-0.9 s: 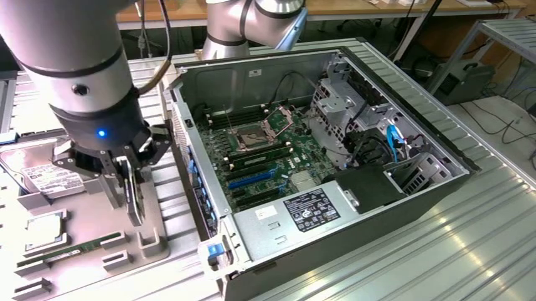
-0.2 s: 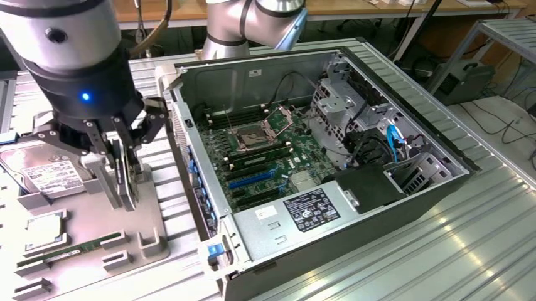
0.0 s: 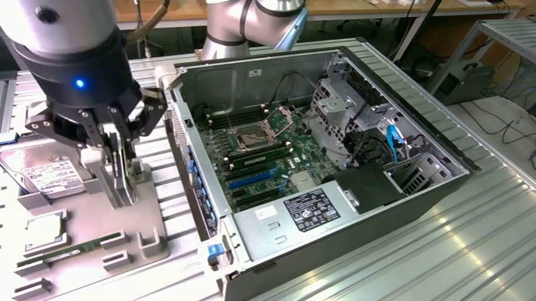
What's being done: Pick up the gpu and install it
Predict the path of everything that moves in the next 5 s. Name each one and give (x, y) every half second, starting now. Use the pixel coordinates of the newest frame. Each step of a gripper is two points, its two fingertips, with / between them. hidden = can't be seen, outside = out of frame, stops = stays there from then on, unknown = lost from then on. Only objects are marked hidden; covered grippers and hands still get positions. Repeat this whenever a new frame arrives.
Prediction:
graphics card: (122, 167) (118, 156) (112, 140) (106, 126) (101, 115) (99, 106) (111, 103) (122, 101) (137, 98) (153, 95) (170, 93)
gripper: (131, 154)/(116, 157) (126, 141)/(110, 144) (121, 127)/(104, 130) (116, 114)/(98, 116) (110, 95)/(90, 98) (110, 95)/(91, 97) (120, 93)/(101, 96) (132, 91)/(114, 94) (146, 89)/(128, 92) (161, 87)/(144, 89) (177, 85)/(160, 87)

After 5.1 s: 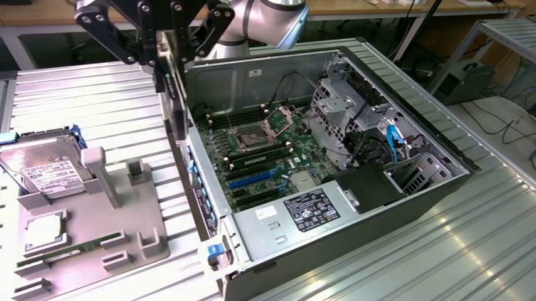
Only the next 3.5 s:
graphics card: (174, 92) (192, 89) (209, 87) (224, 84) (241, 83) (258, 80) (273, 78) (287, 77)
gripper: (180, 84)/(163, 87) (198, 82)/(182, 84) (211, 80)/(196, 82) (227, 77)/(212, 79) (242, 75)/(229, 77) (259, 73)/(246, 74) (273, 71)/(260, 72) (285, 69)/(273, 71)

